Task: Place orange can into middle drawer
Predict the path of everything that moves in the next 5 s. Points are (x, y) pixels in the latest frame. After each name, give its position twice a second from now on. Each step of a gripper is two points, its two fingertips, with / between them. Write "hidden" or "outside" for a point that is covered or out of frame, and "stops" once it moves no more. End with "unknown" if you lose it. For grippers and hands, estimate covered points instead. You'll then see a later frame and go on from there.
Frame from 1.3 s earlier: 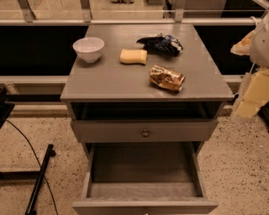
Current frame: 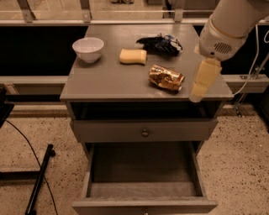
orange can: (167, 78) (167, 78) (167, 78) (165, 81) (163, 84) (161, 85) (159, 103) (160, 129) (161, 138) (161, 155) (160, 162)
robot gripper: (194, 100)/(195, 50) (182, 94)/(185, 52) (173, 95)/(177, 58) (170, 96)/(174, 66) (167, 97)/(171, 73) (169, 100)/(170, 76) (169, 119)/(167, 90) (172, 144)/(166, 116) (174, 152)/(166, 125) (173, 168)/(163, 141) (171, 175)/(161, 149)

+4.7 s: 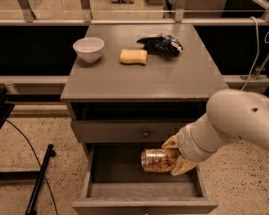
orange can: (161, 160) (159, 160) (158, 159) (159, 161) (164, 167) (163, 169) (163, 169) (164, 172) (164, 176) stops
robot gripper: (173, 174)/(162, 147) (170, 173)/(160, 147) (168, 171)/(159, 146) (169, 173)/(160, 149) (173, 179)/(166, 157) (171, 181)/(165, 159) (171, 180)/(165, 159) (172, 182)/(167, 162) (171, 185)/(167, 165) stops

